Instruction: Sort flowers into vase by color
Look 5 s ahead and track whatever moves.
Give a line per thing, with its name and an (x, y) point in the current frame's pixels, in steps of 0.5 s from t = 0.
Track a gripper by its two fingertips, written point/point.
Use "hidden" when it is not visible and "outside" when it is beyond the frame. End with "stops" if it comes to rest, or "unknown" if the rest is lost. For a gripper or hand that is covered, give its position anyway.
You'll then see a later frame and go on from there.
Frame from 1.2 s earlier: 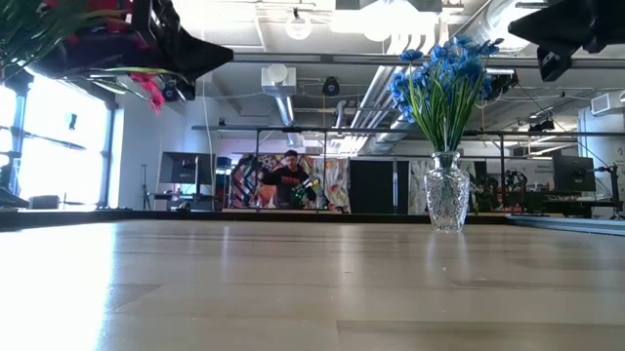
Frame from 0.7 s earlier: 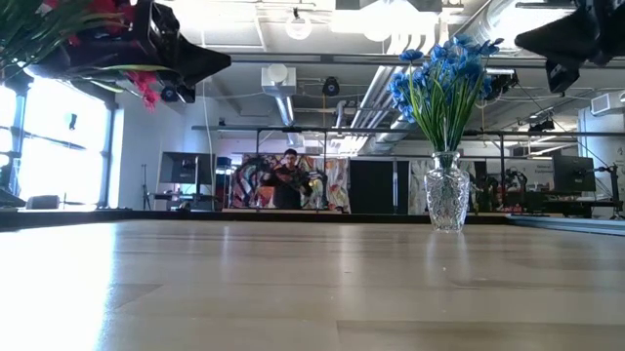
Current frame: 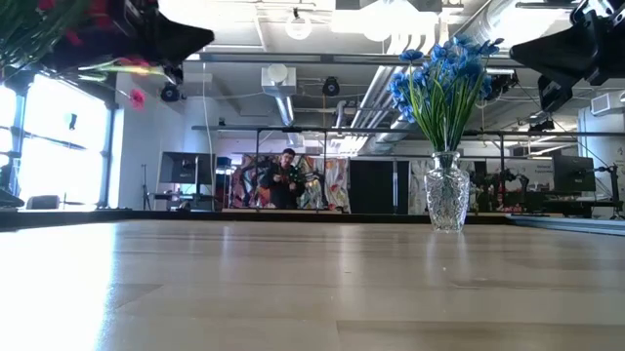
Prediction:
red flower bouquet: (49, 29) (47, 33) (39, 34) (32, 31) (25, 29) (21, 28) stops
robot's left gripper: (220, 38)/(220, 38) (194, 60)/(194, 60) (178, 63)/(178, 63) (166, 73)/(166, 73) (163, 82)/(163, 82) (158, 78)/(158, 78) (152, 76)/(152, 76) stops
robot's right gripper: (512, 61)/(512, 61) (512, 60)/(512, 60) (511, 61)/(511, 61) (513, 76)/(513, 76) (510, 86)/(510, 86) (511, 83)/(511, 83) (512, 80)/(512, 80) (513, 85)/(513, 85) stops

